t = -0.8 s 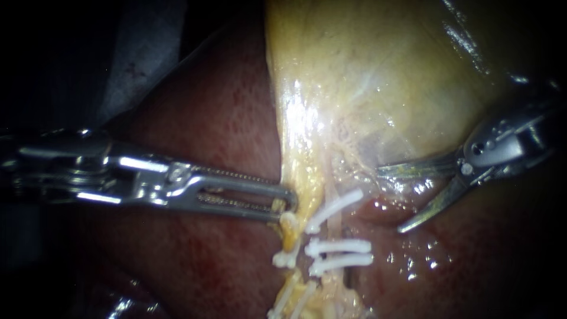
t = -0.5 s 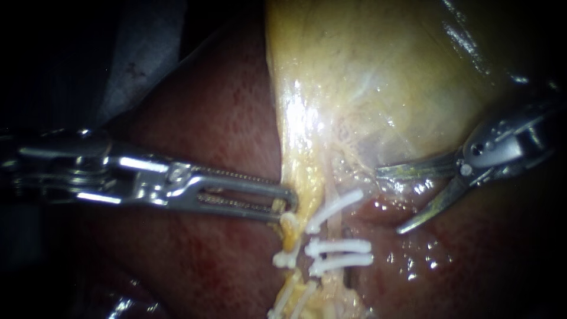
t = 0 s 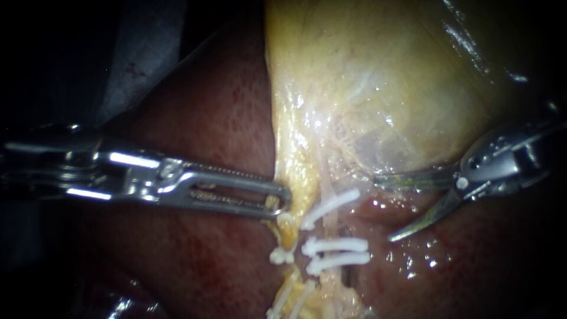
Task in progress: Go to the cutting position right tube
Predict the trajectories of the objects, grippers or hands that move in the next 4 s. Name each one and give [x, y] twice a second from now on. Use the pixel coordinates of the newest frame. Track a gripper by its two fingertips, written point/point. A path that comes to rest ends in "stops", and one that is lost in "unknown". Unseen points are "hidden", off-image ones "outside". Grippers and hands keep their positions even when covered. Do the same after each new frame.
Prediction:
yellow-green gallbladder: [381, 87] [377, 88] [372, 89] [370, 89] stops
pale tube with white clips: [330, 229] [324, 227] [317, 227] [315, 228] [313, 228] stops
left gripper: [288, 193]/[288, 206] [270, 187]/[272, 197] [258, 184]/[260, 195] [253, 186]/[256, 196] [249, 187]/[252, 197] stops
right gripper: [366, 180]/[389, 239] [348, 198]/[351, 249] [338, 213]/[341, 259] [331, 212]/[335, 256] [323, 211]/[328, 253] [314, 217]/[317, 254] [307, 222]/[308, 252] [303, 224]/[301, 246] [298, 227]/[294, 241]

